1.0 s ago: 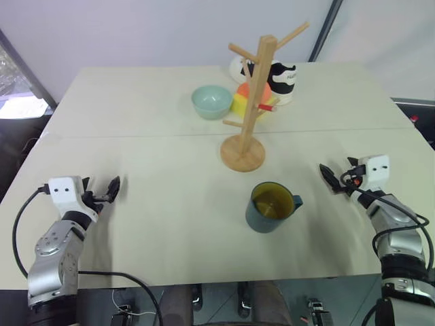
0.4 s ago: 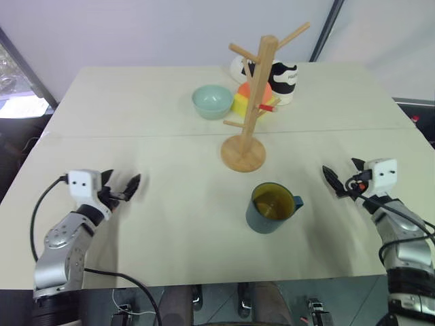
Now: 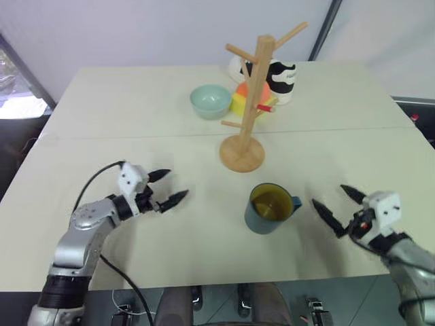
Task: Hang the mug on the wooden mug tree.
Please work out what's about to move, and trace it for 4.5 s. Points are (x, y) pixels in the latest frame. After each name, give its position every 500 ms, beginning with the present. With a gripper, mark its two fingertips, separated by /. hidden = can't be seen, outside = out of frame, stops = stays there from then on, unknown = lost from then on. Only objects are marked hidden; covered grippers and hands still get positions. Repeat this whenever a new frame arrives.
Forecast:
blue mug with yellow interior: (271, 207) (271, 207) (271, 207) (277, 215) (272, 200) (268, 153) (268, 139) (261, 135) (254, 132) (243, 130)
left gripper: (171, 170)/(189, 190) (198, 180)/(209, 209) (198, 186)/(207, 215) (197, 186)/(207, 214) (195, 181)/(206, 210) (192, 169)/(205, 197) (198, 153)/(213, 183) (198, 149)/(214, 178) (198, 145)/(215, 174) (198, 143)/(215, 171)
right gripper: (312, 198)/(341, 185) (289, 215)/(314, 198) (286, 215)/(310, 195) (292, 206)/(300, 197) (284, 183)/(287, 178) (282, 131)/(285, 125) (281, 115)/(283, 109) (271, 114)/(274, 109) (262, 114)/(265, 108) (257, 111)/(262, 101)

